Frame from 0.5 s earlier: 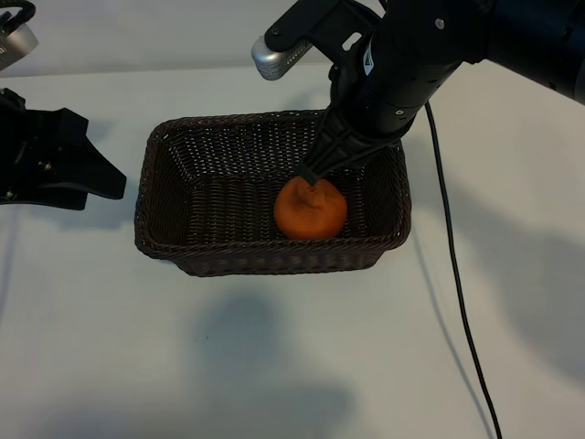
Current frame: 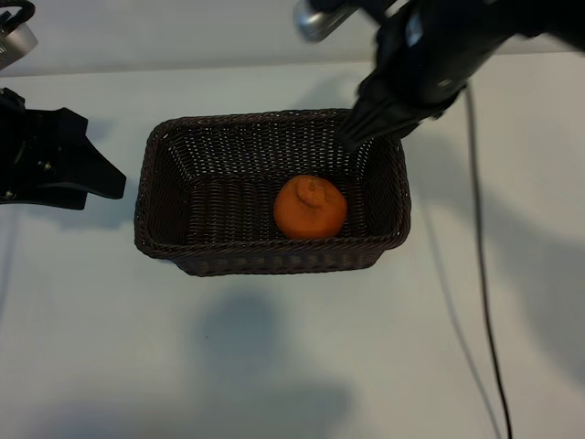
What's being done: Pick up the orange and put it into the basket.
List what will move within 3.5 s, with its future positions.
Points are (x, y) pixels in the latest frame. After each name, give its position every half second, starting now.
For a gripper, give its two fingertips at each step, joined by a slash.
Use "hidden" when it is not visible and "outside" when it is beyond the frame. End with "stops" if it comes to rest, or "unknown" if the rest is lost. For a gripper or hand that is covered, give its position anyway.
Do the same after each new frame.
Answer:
robot's right gripper: (377, 127)/(403, 106) (490, 104)/(520, 89) (528, 94)/(560, 84) (505, 147)/(535, 140) (503, 147)/(534, 140) (504, 145)/(535, 140) (510, 136)/(541, 131) (510, 136)/(541, 131)

